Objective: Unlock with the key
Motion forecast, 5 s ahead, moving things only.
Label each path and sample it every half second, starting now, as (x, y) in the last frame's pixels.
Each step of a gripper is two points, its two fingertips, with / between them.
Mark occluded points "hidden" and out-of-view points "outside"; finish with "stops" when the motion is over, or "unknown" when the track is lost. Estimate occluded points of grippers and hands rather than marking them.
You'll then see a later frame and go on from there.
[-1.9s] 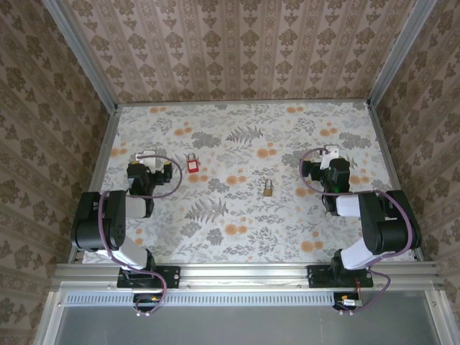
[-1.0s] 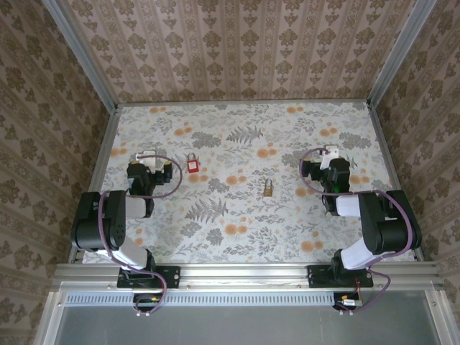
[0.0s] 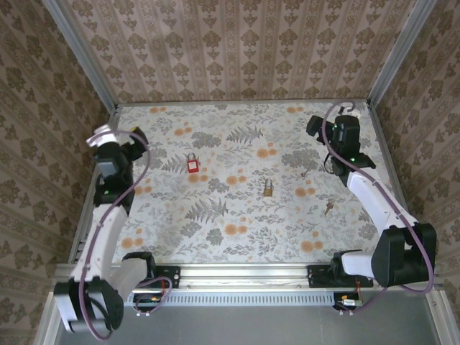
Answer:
red padlock: (193, 163) (193, 163) (193, 163) (193, 163) (193, 163) hidden hidden hidden (209, 184) stops
robot's left gripper: (108, 144)/(133, 131) (152, 156)/(172, 146) (177, 164)/(198, 161) (183, 170)/(198, 168) (188, 172)/(198, 170) (196, 184)/(206, 183) (202, 194)/(222, 192) (197, 193)/(219, 191) (200, 194)/(222, 193) stops
robot's right gripper: (317, 121)/(341, 131) (283, 152)/(305, 160) (276, 155)/(298, 163) (275, 156)/(295, 162) (275, 156)/(295, 163) (278, 161)/(298, 167) (304, 175)/(318, 179) (335, 193)/(345, 201) (328, 199)/(336, 205) (328, 201)/(333, 204) (331, 199)/(336, 204)

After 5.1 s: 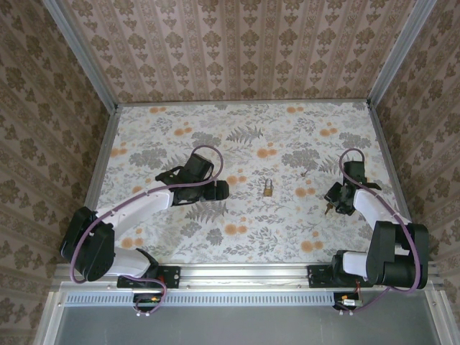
brass key: (329, 208) (328, 208) (327, 208) (325, 208) (324, 208) (324, 207) (323, 207) hidden hidden hidden (260, 172)
robot's left gripper: (203, 194)/(224, 192) (206, 192)/(226, 191) (206, 192)/(227, 191) (205, 192)/(226, 191) (206, 192)/(226, 191) (207, 193)/(228, 192) (207, 193)/(228, 192) (208, 193)/(229, 192) (223, 183)/(245, 191) (233, 175)/(252, 194) (248, 178)/(261, 196)
robot's right gripper: (330, 198)/(338, 205) (325, 195)/(333, 201) (325, 197)/(329, 201) (327, 199)/(329, 200) (326, 196)/(334, 202) (322, 198)/(327, 202) (324, 199)/(327, 201) (323, 198)/(323, 198) (311, 187)/(312, 188) (286, 174)/(286, 174) (265, 168)/(266, 168)

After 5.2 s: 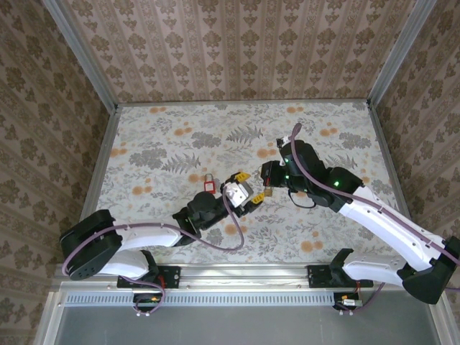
brass key: (260, 172) (257, 174) (255, 174) (250, 170) (245, 166) (244, 166) (243, 175) (245, 174) (250, 172) (255, 169) (260, 169)
robot's left gripper: (250, 177)/(262, 193) (252, 173)/(263, 185) (254, 174)/(261, 180) (256, 175)/(258, 177) (251, 172)/(251, 172) (244, 171)/(245, 172) (249, 182)/(249, 183) (250, 184)/(250, 184) (250, 182)/(251, 185) (236, 172)/(244, 182) (192, 162)/(210, 164)
robot's right gripper: (263, 170)/(263, 170) (260, 172)/(260, 172) (258, 172)/(259, 172) (259, 172)/(259, 172) (261, 168)/(267, 169) (261, 165)/(273, 161) (243, 175)/(248, 168) (243, 173)/(244, 171) (244, 171)/(244, 171) (253, 161)/(253, 161) (263, 160)/(263, 160)

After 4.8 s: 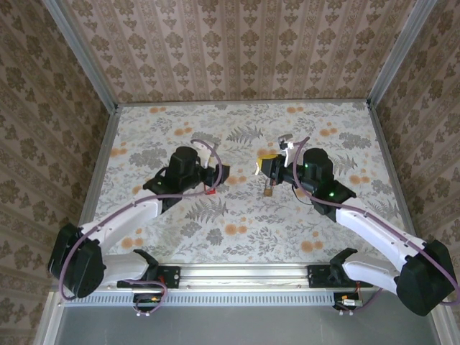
red padlock: (209, 184) (209, 184) (209, 185) (207, 187) (207, 190) (207, 192) (204, 195) stops
brass key: (258, 168) (263, 171) (267, 174) (269, 174) (270, 174) stops
robot's left gripper: (210, 160)/(227, 166) (197, 161)/(215, 166) (192, 168)/(208, 174) (183, 176)/(199, 180) (186, 187)/(202, 191) (203, 175)/(218, 185) (200, 182)/(215, 193) (197, 181)/(212, 190) (195, 175)/(211, 180) (197, 187)/(213, 193) (196, 188)/(209, 192)
robot's right gripper: (259, 159)/(259, 159) (267, 163)/(268, 163) (269, 168)/(269, 168) (269, 168)/(269, 168) (270, 167)/(270, 167) (270, 167)/(271, 167) stops

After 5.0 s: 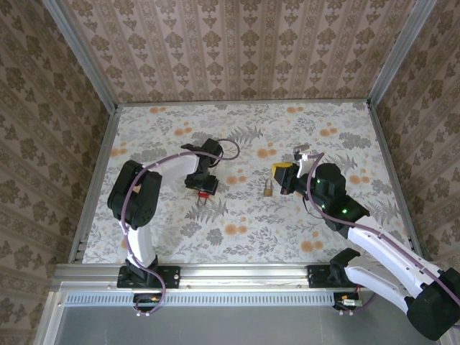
red padlock: (203, 196) (201, 196) (202, 196) (203, 194) hidden hidden (236, 182) (237, 182) (239, 181) stops
brass key: (273, 172) (273, 173) (273, 173) (273, 173) (271, 170) (260, 167) (251, 169) stops
robot's left gripper: (196, 188)/(209, 192) (196, 193)/(208, 196) (198, 194)/(207, 197) (203, 189)/(211, 192) (216, 181)/(225, 186) (219, 177)/(228, 183) (232, 180)/(241, 188) (234, 177)/(243, 185) (236, 178)/(245, 186) stops
robot's right gripper: (274, 166)/(274, 166) (274, 167)/(274, 167) (274, 167)/(274, 167) (274, 167)/(274, 167) (272, 164)/(272, 164) (261, 161)/(262, 161) (250, 163)/(250, 163) (259, 158)/(259, 158) (255, 160)/(255, 160) (252, 162)/(252, 162) (252, 163)/(252, 163)

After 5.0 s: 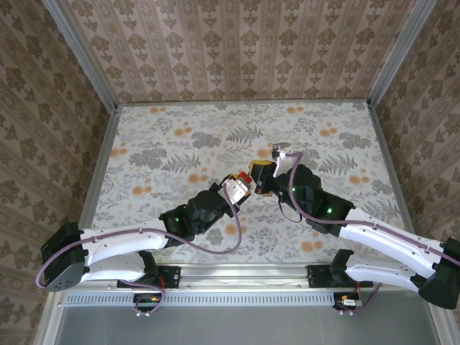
brass key: (250, 170) (249, 171) (248, 172) (246, 173) (243, 173) (242, 173) (241, 173) (241, 172) (242, 172) (246, 173) (252, 175)
robot's right gripper: (252, 163)/(252, 163) (251, 164)/(252, 164) (250, 166)/(250, 166) (247, 167)/(247, 167) (244, 168)/(245, 168) (242, 167)/(243, 167) (239, 169)/(240, 169) (242, 171)/(242, 171) (248, 174)/(252, 173) (264, 164)/(272, 164) (259, 174)/(265, 172)

